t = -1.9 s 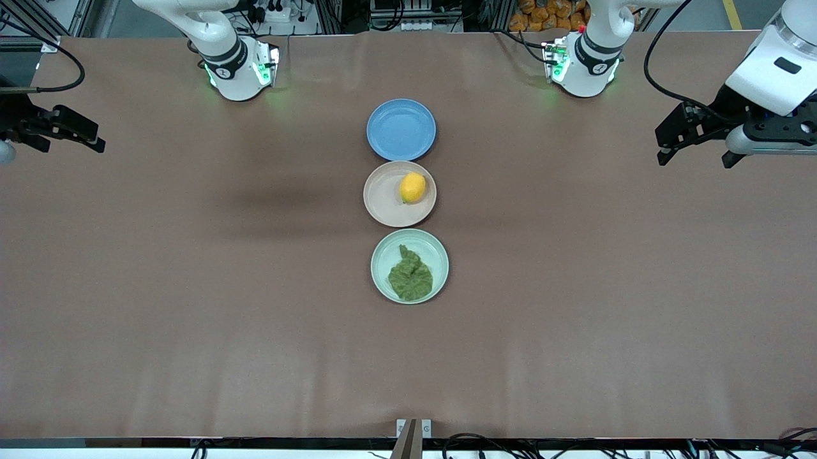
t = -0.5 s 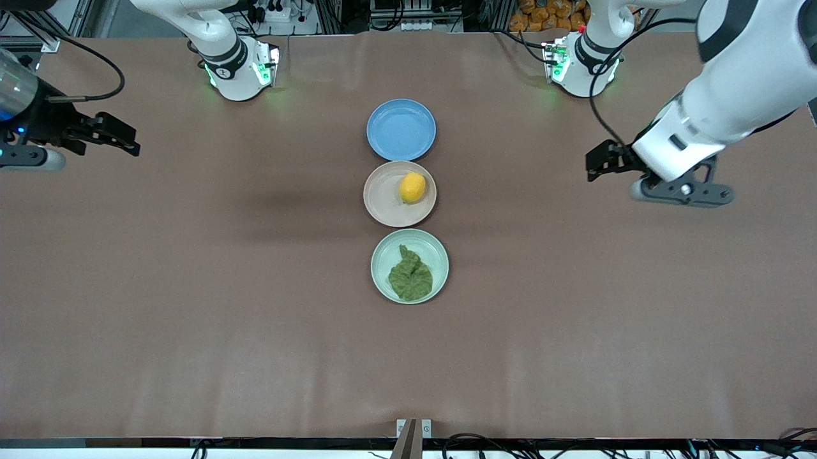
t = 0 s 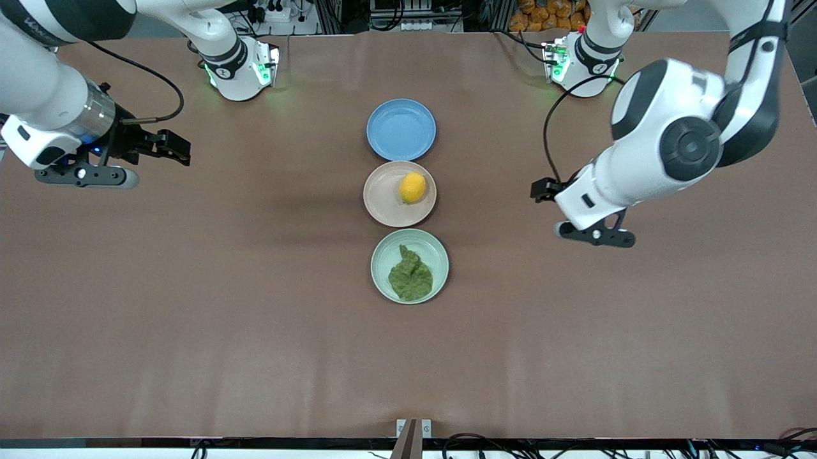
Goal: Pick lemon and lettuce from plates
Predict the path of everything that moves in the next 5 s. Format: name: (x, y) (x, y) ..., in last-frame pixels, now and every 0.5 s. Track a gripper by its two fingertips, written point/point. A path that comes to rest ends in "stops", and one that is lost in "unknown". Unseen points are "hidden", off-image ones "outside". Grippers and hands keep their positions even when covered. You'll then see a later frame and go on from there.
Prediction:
green lettuce leaf: (410, 275) (410, 275) (410, 275) (410, 275) (410, 275) (410, 275) (410, 275) (412, 276) (429, 277) (454, 277) (479, 277)
robot's left gripper: (537, 200)/(580, 206) (531, 212)/(572, 218) (531, 221)/(571, 226) (475, 238)/(513, 238) (428, 254)/(463, 250) (405, 261)/(438, 257) (402, 263)/(434, 259) (405, 265)/(430, 262) (414, 265)/(416, 265) (415, 273)/(416, 273) (455, 276)/(456, 276)
robot's right gripper: (140, 160)/(187, 161) (157, 163)/(203, 167) (176, 163)/(221, 168) (195, 166)/(239, 172) (222, 172)/(264, 180) (252, 175)/(292, 186) (263, 174)/(303, 187) (269, 173)/(308, 187) (278, 171)/(317, 184) (314, 174)/(350, 188) (364, 176)/(396, 192)

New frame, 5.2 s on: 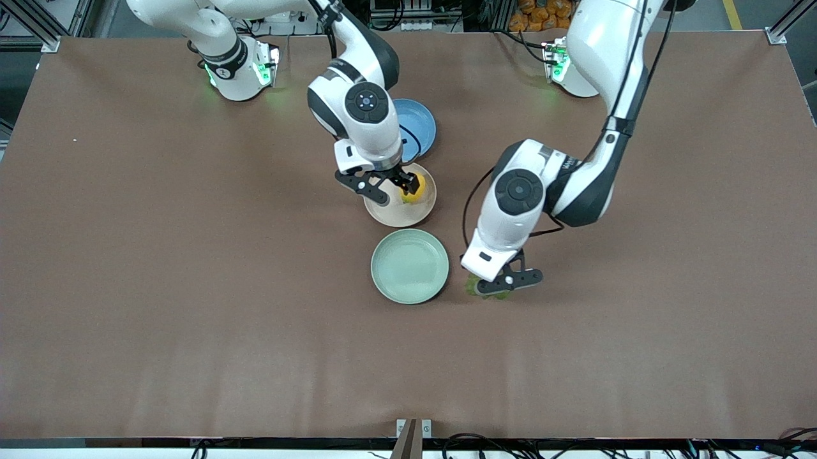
yellow lemon: (412, 187) (412, 187) (412, 187) (412, 187) (347, 196) (278, 205) (223, 216) (209, 230) (217, 239) stops
green lettuce leaf: (489, 277) hidden (582, 241) (567, 250) stops
robot's left gripper: (481, 271)/(483, 271) (545, 258)/(546, 258) (579, 238)/(581, 238) (587, 229)/(608, 230) (616, 237)/(659, 236) (642, 230)/(687, 228) (637, 212)/(681, 211) (640, 204)/(688, 205) (657, 169)/(709, 170) (672, 162)/(727, 164) (670, 162)/(726, 165)
robot's right gripper: (375, 175)/(405, 191) (394, 178)/(422, 193) (397, 183)/(422, 197) (402, 186)/(421, 198) (380, 193)/(402, 205) (283, 206)/(311, 213) (197, 219)/(225, 220) (198, 234)/(222, 234) (202, 242)/(225, 243) (186, 239)/(218, 241) (140, 216)/(180, 218)

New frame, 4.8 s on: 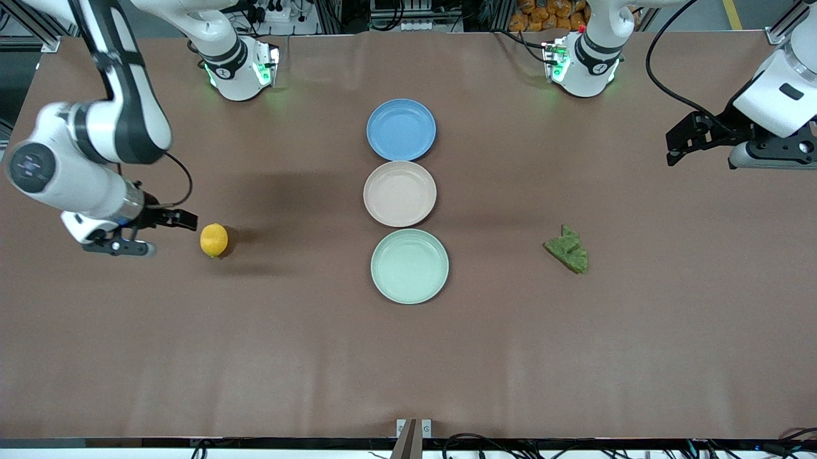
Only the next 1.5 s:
robot's right gripper: (157, 224)/(194, 227) (110, 202)/(155, 204) (67, 168)/(118, 169) (50, 160)/(103, 159)

